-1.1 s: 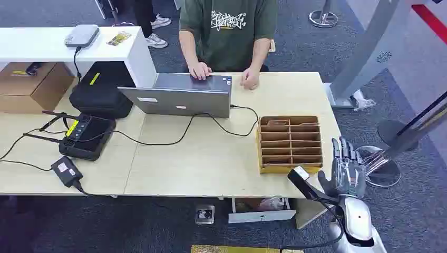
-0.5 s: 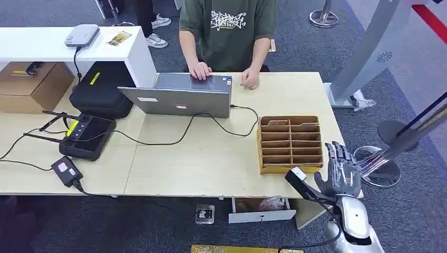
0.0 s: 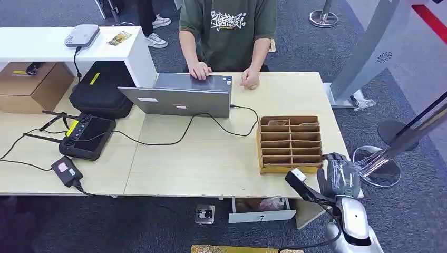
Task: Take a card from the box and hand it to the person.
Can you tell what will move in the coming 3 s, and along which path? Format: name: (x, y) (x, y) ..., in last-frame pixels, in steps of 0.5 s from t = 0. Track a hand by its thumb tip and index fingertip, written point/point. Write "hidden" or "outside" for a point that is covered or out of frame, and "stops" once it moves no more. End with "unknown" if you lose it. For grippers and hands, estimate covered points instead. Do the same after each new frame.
small card: (308, 166) (310, 163) (319, 149) (332, 130) (327, 105) (233, 61) (123, 23)
five-fingered robot hand: (320, 170)/(323, 157) (320, 162)/(319, 157) (327, 146)/(326, 140) (342, 124)/(340, 118) (345, 108)/(350, 100) (324, 115)/(345, 90) (305, 129)/(334, 86)
human hand on the right: (242, 83)/(247, 87) (242, 83)/(247, 87) (267, 92)/(269, 99) (308, 106)/(308, 119) (323, 101)/(324, 113) (236, 58)/(238, 59) (128, 24)/(124, 18)

